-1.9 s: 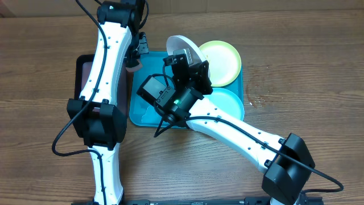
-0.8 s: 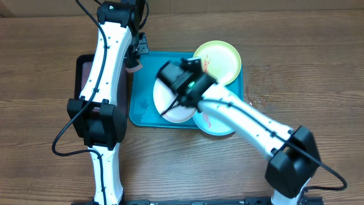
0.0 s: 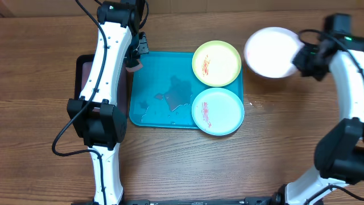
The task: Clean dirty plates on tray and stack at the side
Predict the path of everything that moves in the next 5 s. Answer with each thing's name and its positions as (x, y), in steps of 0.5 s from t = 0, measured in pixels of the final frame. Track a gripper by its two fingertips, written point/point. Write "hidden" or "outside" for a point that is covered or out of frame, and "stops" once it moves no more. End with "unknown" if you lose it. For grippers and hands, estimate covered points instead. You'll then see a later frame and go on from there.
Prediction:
white plate: (274, 52) (280, 87) stops
light blue plate: (218, 111) (218, 111) (218, 111) (218, 111) (218, 111) (217, 115) (211, 115) (191, 105) (181, 98) (176, 99) (172, 101)
small pink sponge: (134, 67) (135, 65) (139, 66) (143, 66) (145, 67) stops
robot's left gripper: (132, 58)/(132, 58) (134, 57)/(134, 57) (137, 57)/(138, 57) (143, 58)/(143, 58) stops
robot's right gripper: (300, 70)/(300, 70) (297, 104)/(298, 105) (290, 93)/(297, 99) (256, 105)/(265, 108) (236, 114)/(246, 115) (241, 119)/(244, 119) (240, 121)/(240, 121) (208, 111)/(208, 111) (206, 105)/(206, 105) (199, 109)/(199, 109) (192, 97)/(203, 97)

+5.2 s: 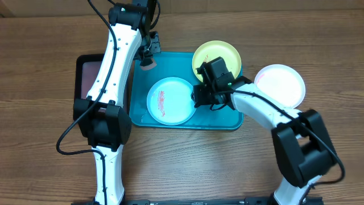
small pink sponge: (148, 65) (148, 68) (149, 84) (162, 103) (160, 108) (163, 110) (163, 115) (163, 113) (167, 108) (164, 107) (163, 105)
robot's left gripper: (146, 56)/(146, 56) (145, 60)/(146, 60) (152, 75)/(152, 75) (161, 97)/(161, 97) (165, 104)/(165, 104) (164, 104)/(164, 104) (164, 110)/(164, 110) (164, 103)/(164, 103) (167, 107)/(167, 107) (160, 101)/(161, 101) (167, 98)/(167, 98)

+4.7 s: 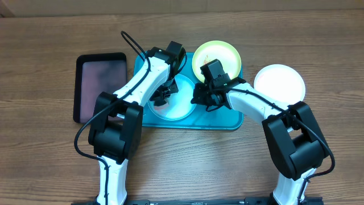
light blue plate: (172, 97) (172, 97) (172, 97) (172, 97) (172, 97) (172, 97) (172, 98) (174, 100) (186, 99) (206, 92) (213, 86)
small pink sponge: (161, 105) (164, 106) (167, 106) (164, 104) (160, 102) (158, 104) (160, 104) (159, 90) (158, 80) stops
robot's left gripper: (158, 97)/(158, 97) (166, 98)/(166, 98) (167, 99)/(167, 99) (167, 99)/(167, 99) (157, 95)/(158, 94) (164, 93)/(164, 93) (160, 102)/(160, 102) (156, 73)/(156, 73) stops
robot's right gripper: (197, 98)/(197, 98) (197, 98)/(197, 98) (197, 98)/(197, 98) (197, 98)/(197, 98) (197, 98)/(197, 98) (197, 98)/(197, 98) (196, 98)/(198, 99) (198, 101)/(198, 101) (214, 99)/(214, 99) (235, 96)/(235, 96) (235, 89)/(235, 89)

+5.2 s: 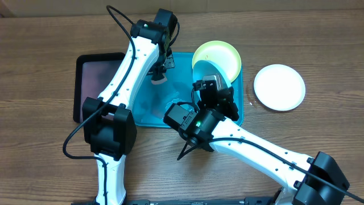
light blue plate: (213, 84) (224, 82) (250, 75) (264, 80) (278, 84) stops
yellow plate: (217, 63) (217, 63) (217, 63) (217, 63) (217, 63) (217, 63) (215, 65) (204, 77) (187, 93) (184, 96) (184, 96)
robot's right gripper: (234, 91)/(234, 91) (257, 87)/(257, 87) (301, 90)/(301, 90) (300, 94)/(300, 94) (293, 103)/(298, 107) (254, 65)/(266, 72) (231, 79)/(236, 81) (227, 88)/(227, 88) (208, 102)/(213, 103) (207, 93)/(217, 93) (209, 79)/(221, 77)

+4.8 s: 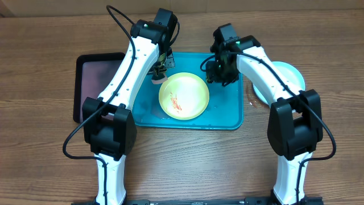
yellow plate: (184, 96) (184, 96) (185, 94) (185, 91) (184, 90) (184, 90) (184, 90) (185, 89) (187, 88) (189, 87) (186, 91)
small pink sponge: (159, 80) (159, 80) (159, 80) (163, 86) (169, 97) (176, 99) (173, 99) (174, 98) (183, 97) (189, 96) (187, 99)
robot's left gripper: (157, 70)/(158, 70) (157, 70)/(158, 70) (157, 70)/(158, 70) (159, 78)/(159, 78) (169, 87)/(170, 87) (180, 92)/(180, 92) (168, 88)/(168, 88) (174, 99)/(175, 99) (178, 96)/(178, 96) (185, 85)/(185, 85) (183, 96)/(184, 96)
robot's right gripper: (208, 80)/(220, 79) (207, 87)/(218, 84) (210, 97)/(210, 97) (209, 96)/(209, 96) (208, 96)/(208, 96) (208, 97)/(208, 97) (208, 97)/(208, 97) (207, 97)/(207, 97) (209, 95)/(209, 95) (208, 98)/(208, 98) (207, 102)/(207, 102)

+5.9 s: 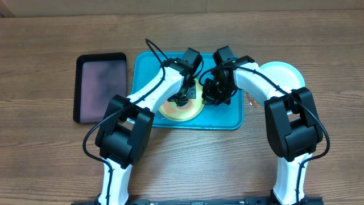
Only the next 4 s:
yellow plate: (181, 99) (182, 96) (181, 95) (181, 96) (182, 94) (189, 96) (202, 79) (215, 62) (220, 55)
small pink sponge: (183, 104) (188, 108) (164, 99) (181, 105) (161, 77) stops
robot's left gripper: (181, 99)/(181, 99) (191, 100)/(191, 100) (163, 92)/(163, 92) (181, 96)/(181, 96) (161, 70)/(161, 70) stops
robot's right gripper: (205, 103)/(205, 103) (206, 102)/(206, 102) (206, 102)/(206, 102) (206, 103)/(206, 103) (206, 94)/(208, 94) (216, 97)/(216, 97) (247, 76)/(247, 76) (244, 70)/(244, 70) (245, 66)/(245, 66)

